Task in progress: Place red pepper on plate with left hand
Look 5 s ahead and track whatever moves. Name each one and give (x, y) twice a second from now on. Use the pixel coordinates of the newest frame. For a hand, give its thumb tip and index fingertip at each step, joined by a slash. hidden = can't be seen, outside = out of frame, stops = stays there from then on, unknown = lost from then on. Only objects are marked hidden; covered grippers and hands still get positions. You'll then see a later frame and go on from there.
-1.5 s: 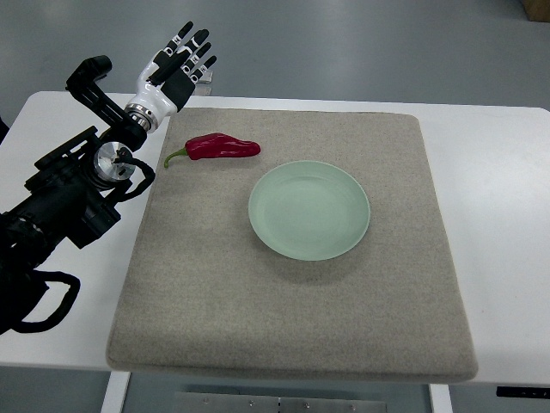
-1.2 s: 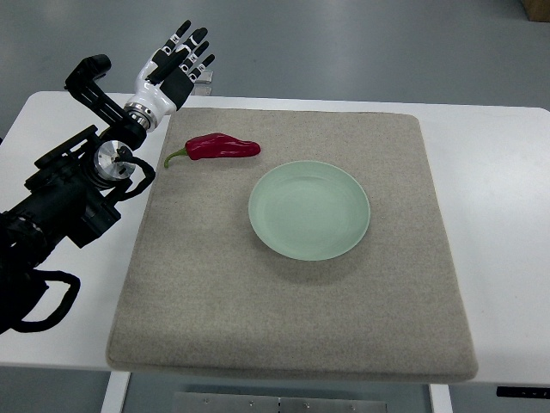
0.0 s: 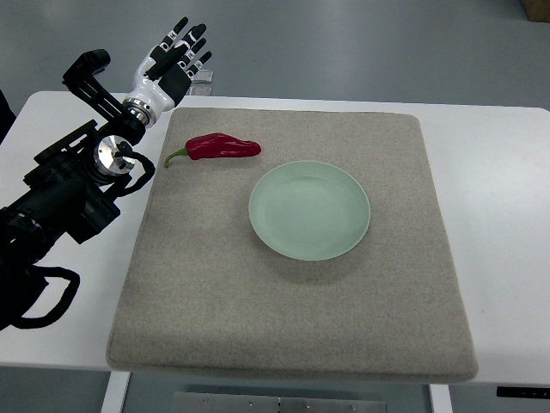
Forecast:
red pepper: (217, 147) (217, 147) (217, 147) (217, 147) (217, 147) (217, 147) (217, 147) (217, 147) (215, 149) (244, 146) (293, 164)
left robot hand: (204, 27)/(187, 18) (205, 28)/(185, 21) (211, 46)/(194, 31) (224, 84)/(219, 53) (238, 123)/(243, 74) (229, 151)/(248, 96) (223, 162)/(245, 119) (225, 164)/(242, 138) (227, 156)/(238, 141) (256, 152)/(267, 139) (303, 171)/(317, 159)

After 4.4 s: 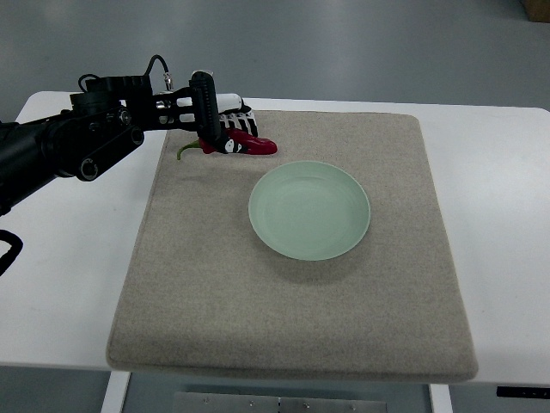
red pepper: (233, 143) (288, 159) (311, 184) (313, 191) (315, 197) (316, 203) stops
left robot hand: (246, 149)/(256, 136) (298, 166)/(311, 154) (320, 192)/(335, 180) (299, 172)/(312, 143) (277, 151)/(288, 105) (256, 128)/(264, 71) (237, 94)/(234, 52) (218, 59)/(204, 33) (202, 31)/(179, 18) stops

